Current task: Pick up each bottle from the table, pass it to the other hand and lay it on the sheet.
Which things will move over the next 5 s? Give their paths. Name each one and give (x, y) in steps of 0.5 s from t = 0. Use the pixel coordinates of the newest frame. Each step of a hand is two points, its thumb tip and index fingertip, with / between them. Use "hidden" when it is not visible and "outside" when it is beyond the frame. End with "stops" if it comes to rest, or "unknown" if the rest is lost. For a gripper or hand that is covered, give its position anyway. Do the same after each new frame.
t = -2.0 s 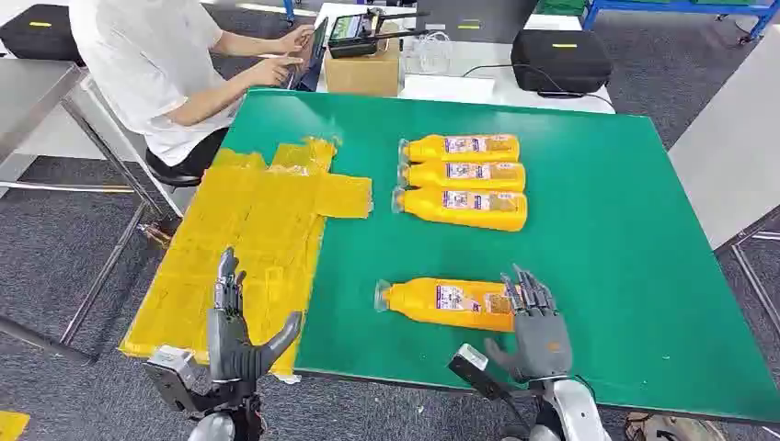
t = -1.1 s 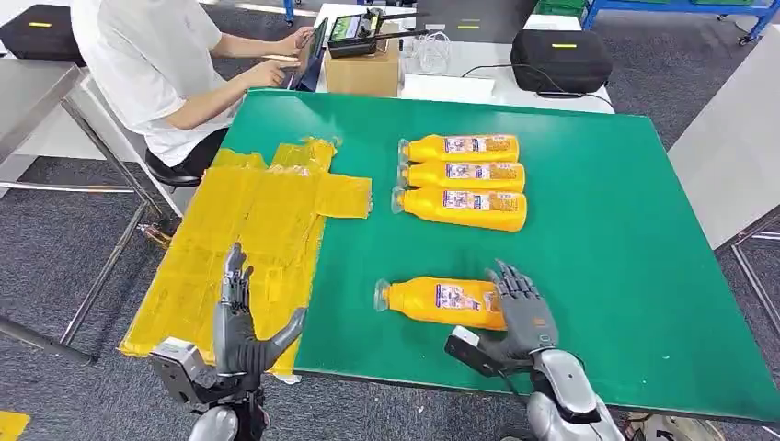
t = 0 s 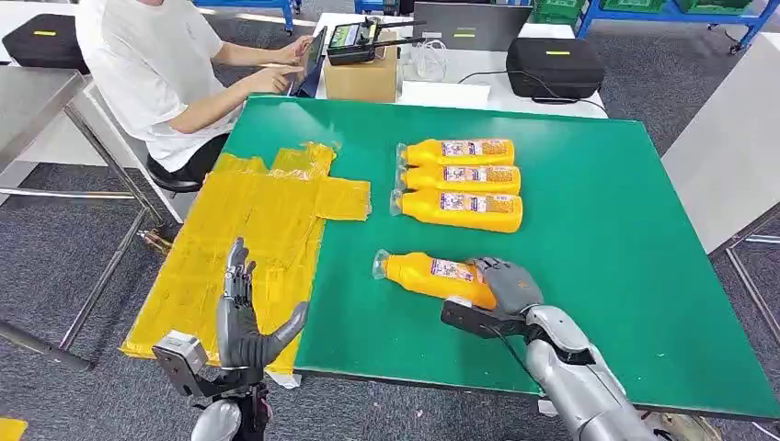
orange detergent bottle: (439, 278) (414, 252) (384, 217) (306, 259) (273, 270) (271, 258) (265, 260) (265, 264) stops
left robot hand: (305, 305)/(240, 239) (319, 316)/(262, 247) (358, 336)/(321, 241) (351, 322)/(310, 236) (328, 301)/(303, 220) (293, 286)/(291, 224) (282, 286)/(280, 228) (276, 291)/(277, 232) (271, 296)/(275, 236) (269, 283)/(272, 221) (267, 270)/(269, 206)
right robot hand: (469, 307)/(469, 261) (431, 297)/(453, 242) (394, 273)/(427, 214) (344, 312)/(357, 241) (318, 346)/(328, 257) (324, 362)/(347, 260) (366, 363)/(382, 260) (397, 363)/(406, 259) (428, 363)/(429, 258) (426, 356)/(435, 257) (425, 348)/(440, 255)
human hand on the left: (284, 68)/(303, 69) (271, 61)/(286, 65) (255, 78)/(261, 84) (272, 67)/(285, 74) (245, 106)/(254, 111) (229, 129)/(238, 134) (229, 129)/(238, 134) (229, 129)/(238, 134) (229, 129)/(238, 134) (223, 102)/(234, 107) (216, 76)/(231, 80)
human hand on the right: (299, 57)/(311, 39) (300, 49)/(312, 29) (301, 45)/(314, 30) (267, 61)/(284, 53) (248, 92)/(261, 93) (239, 101)/(247, 107) (239, 101)/(247, 107) (239, 101)/(247, 107) (239, 101)/(247, 107) (252, 71)/(264, 73) (265, 40)/(281, 39)

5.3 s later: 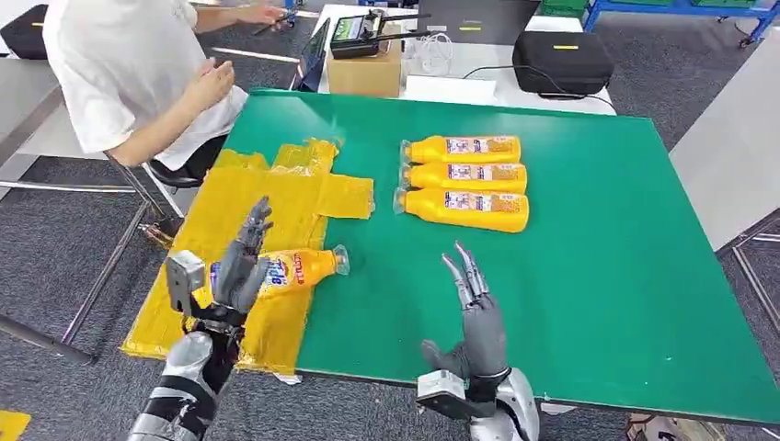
orange detergent bottle: (264, 270) (264, 270) (264, 270) (255, 235) (250, 186) (252, 177) stops
orange detergent bottle: (462, 207) (462, 239) (462, 290) (463, 295) (459, 289) (454, 277) (446, 266) (437, 257) (413, 257) (349, 287) (334, 288)
left robot hand: (266, 262)/(267, 197) (227, 248)/(209, 215) (240, 254)/(198, 216) (249, 253)/(202, 213) (256, 252)/(208, 211) (260, 253)/(212, 211) (281, 267)/(235, 216) (314, 291)/(271, 222) (343, 312)/(302, 230) (349, 320)/(310, 243) (356, 326)/(327, 232)
right robot hand: (424, 344)/(444, 255) (460, 339)/(491, 271) (495, 336)/(509, 269) (498, 331)/(507, 264) (485, 321)/(493, 257) (480, 302)/(489, 252) (464, 298)/(482, 253) (440, 301)/(469, 255) (408, 309)/(442, 261) (357, 333)/(377, 275) (350, 340)/(365, 273)
human hand on the left: (212, 60)/(229, 63) (414, 203)/(420, 220) (383, 258)/(384, 287) (261, 211)/(274, 233) (241, 159)/(247, 180) (234, 121)/(243, 135) (227, 107)/(239, 115) (228, 112)/(240, 119) stops
human hand on the right: (273, 22)/(291, 18) (308, 32)/(322, 21) (280, 49)/(294, 41) (249, 86)/(263, 86) (246, 95)/(258, 93) (234, 103)/(246, 107) (225, 82)/(232, 86) (223, 40)/(222, 38) (221, 6)/(212, 0) (217, 5)/(207, 0) (213, 5)/(204, 0)

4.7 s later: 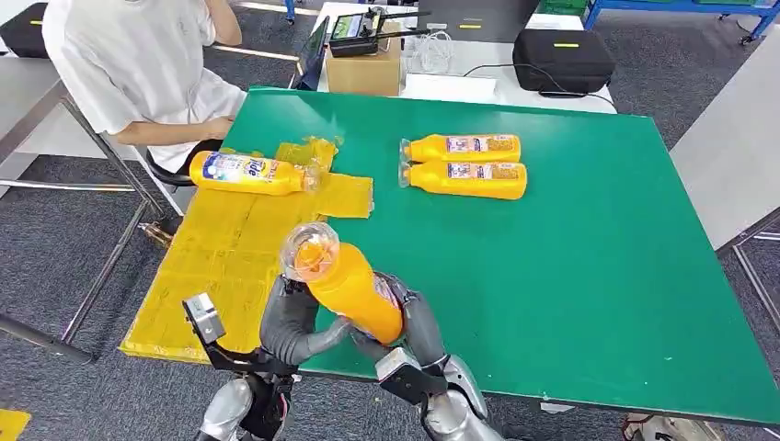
orange detergent bottle: (346, 286) (327, 289) (325, 287) (316, 277) (291, 258) (265, 251) (271, 265) (275, 273) (265, 259) (239, 224) (235, 208)
orange detergent bottle: (464, 178) (464, 178) (464, 178) (464, 178) (464, 178) (462, 202) (455, 264) (451, 301) (451, 301) (451, 301) (492, 287)
left robot hand: (350, 320)/(312, 241) (360, 329)/(338, 227) (355, 318)/(345, 257) (341, 307)/(322, 249) (302, 286)/(280, 232) (267, 277)/(267, 222) (269, 290)/(295, 230) (279, 286)/(316, 217) (285, 269)/(286, 190) (261, 291)/(232, 217) (260, 296)/(224, 229)
right robot hand: (353, 333)/(374, 273) (347, 345)/(358, 273) (342, 346)/(360, 255) (343, 340)/(360, 251) (358, 330)/(370, 248) (372, 322)/(377, 243) (368, 321)/(369, 240) (362, 323)/(361, 241) (379, 340)/(383, 260) (413, 381)/(427, 307) (478, 344)/(477, 277)
human hand on the left: (229, 117)/(240, 123) (227, 119)/(238, 125) (223, 125)/(233, 133) (240, 86)/(249, 102) (369, 103)/(378, 122) (446, 179)/(456, 196) (426, 244)/(442, 255) (427, 249)/(440, 266) (295, 158)/(303, 172) (202, 191)/(205, 205) (201, 184)/(200, 195)
human hand on the right: (217, 5)/(207, 0) (210, 5)/(201, 0) (185, 51)/(188, 66) (195, 128)/(200, 143) (197, 154)/(196, 168) (202, 146)/(196, 161) (207, 140)/(200, 155) (207, 140)/(200, 154) (198, 151)/(196, 165) stops

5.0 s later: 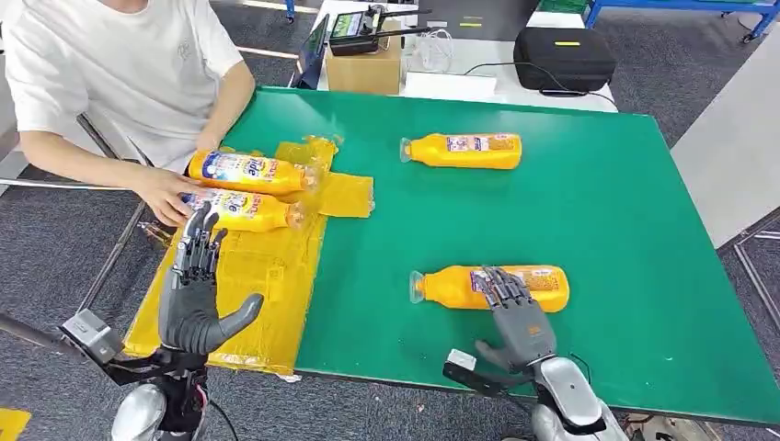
orange detergent bottle: (492, 287) (492, 290) (492, 290) (491, 288) (484, 274) (477, 265) (459, 252) (424, 230) (365, 240) (316, 252) (300, 251)
left robot hand: (260, 296)/(224, 229) (260, 298)/(223, 231) (252, 309)/(213, 242) (250, 312)/(215, 246) (255, 303)/(224, 239) (261, 298)/(231, 238) (281, 300)/(247, 231) (320, 320)/(290, 229) (344, 338)/(320, 244) (343, 328)/(312, 246) (327, 306)/(298, 238)
right robot hand: (478, 344)/(477, 277) (474, 336)/(474, 273) (500, 328)/(505, 264) (514, 320)/(522, 256) (506, 300)/(517, 243) (502, 287)/(510, 245) (484, 282)/(496, 237) (432, 275)/(460, 223) (372, 288)/(404, 232) (338, 310)/(360, 241) (325, 330)/(349, 251)
human hand on the left: (201, 184)/(200, 195) (177, 127)/(188, 139) (190, 148)/(196, 163) (195, 157)/(199, 173) stops

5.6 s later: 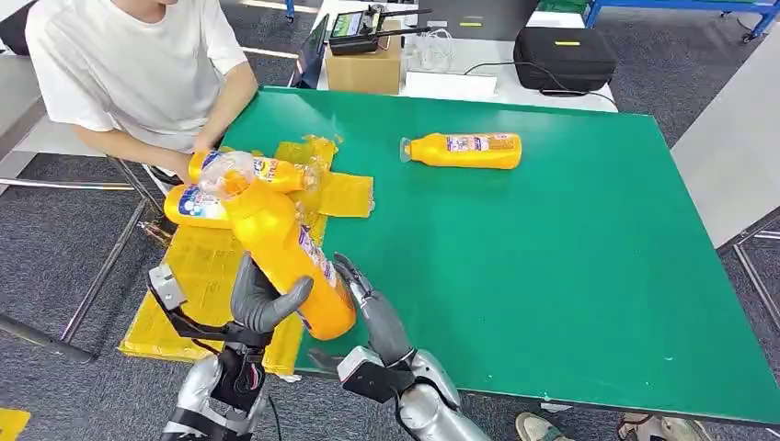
orange detergent bottle: (280, 250) (271, 257) (263, 264) (264, 269) (268, 273) (272, 277) (241, 258) (223, 239) (223, 233) stops
orange detergent bottle: (462, 150) (462, 150) (462, 150) (459, 193) (455, 248) (451, 302) (451, 302) (451, 302) (450, 296) (447, 285) (444, 282)
left robot hand: (308, 280)/(283, 228) (289, 284)/(277, 233) (270, 287)/(272, 239) (257, 269)/(250, 221) (246, 246)/(224, 198) (235, 223)/(199, 174) (206, 255)/(165, 198) (205, 263)/(167, 207) (210, 258)/(176, 206) (216, 253)/(184, 203) (231, 242)/(201, 194)
right robot hand: (311, 353)/(335, 262) (336, 351)/(356, 265) (362, 349)/(376, 267) (365, 355)/(379, 274) (364, 363)/(378, 282) (362, 372)/(377, 290) (449, 359)/(450, 292) (485, 343)/(484, 278) (485, 329)/(489, 264) (484, 311)/(491, 246) (482, 303)/(481, 252)
human hand on the left: (195, 157)/(199, 173) (268, 129)/(274, 146) (341, 102)/(349, 120) (358, 141)/(369, 157) (361, 196)/(375, 210) (363, 252)/(381, 263) (244, 240)/(256, 257) (224, 214)/(235, 235) (215, 186)/(223, 208) (195, 155)/(199, 174) (208, 105)/(220, 117)
human hand on the right: (194, 152)/(196, 168) (194, 152)/(196, 168) (194, 152)/(196, 168) (194, 152)/(196, 168) (194, 152)/(196, 168) (194, 152)/(196, 168) (175, 143)/(173, 161) (181, 143)/(186, 161) (188, 139)/(198, 153) (180, 127)/(188, 135) (200, 101)/(205, 116)

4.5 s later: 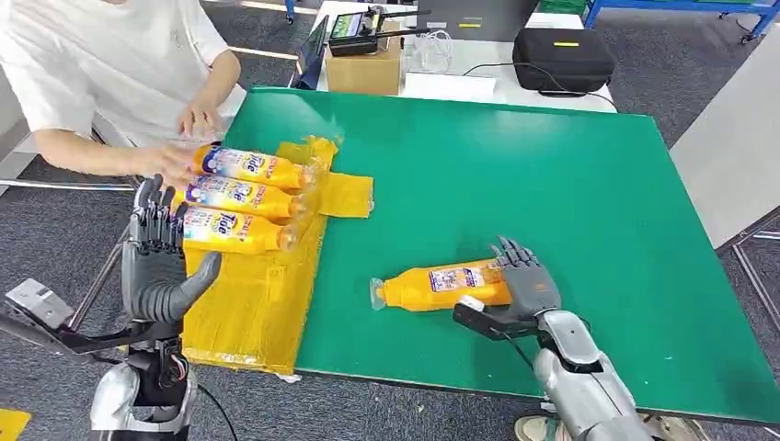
orange detergent bottle: (447, 285) (444, 282) (437, 281) (415, 280) (409, 274) (373, 275) (323, 281) (322, 282) (325, 284) (314, 276) (275, 249)
left robot hand: (216, 253)/(184, 203) (231, 242)/(201, 194) (244, 242)/(213, 192) (272, 267)/(232, 207) (308, 313)/(271, 233) (339, 338)/(301, 247) (352, 335)/(317, 237) (350, 330)/(328, 234) (349, 320)/(335, 250) (338, 309)/(331, 245) (299, 273)/(290, 220)
right robot hand: (484, 311)/(491, 246) (482, 303)/(481, 252) (476, 302)/(475, 252) (456, 310)/(458, 258) (432, 315)/(449, 257) (395, 319)/(414, 255) (353, 325)/(365, 255) (344, 331)/(356, 262) (344, 334)/(353, 258) (343, 335)/(359, 246) (357, 323)/(380, 236)
human hand on the left: (195, 155)/(199, 174) (208, 105)/(220, 117) (224, 131)/(232, 140) (214, 115)/(219, 122) (163, 45)/(158, 46) (133, 3)/(123, 0) (131, 7)/(130, 4) (162, 43)/(172, 45) (231, 111)/(237, 119) (227, 120)/(235, 128) (228, 119)/(235, 127)
human hand on the right: (180, 127)/(188, 135) (200, 101)/(205, 116) (230, 122)/(237, 129) (232, 105)/(240, 112) (233, 42)/(245, 42) (234, 4)/(247, 0) (233, 5)/(245, 0) (219, 29)/(226, 30) (203, 83)/(205, 95) (233, 111)/(240, 119) (233, 111)/(240, 119)

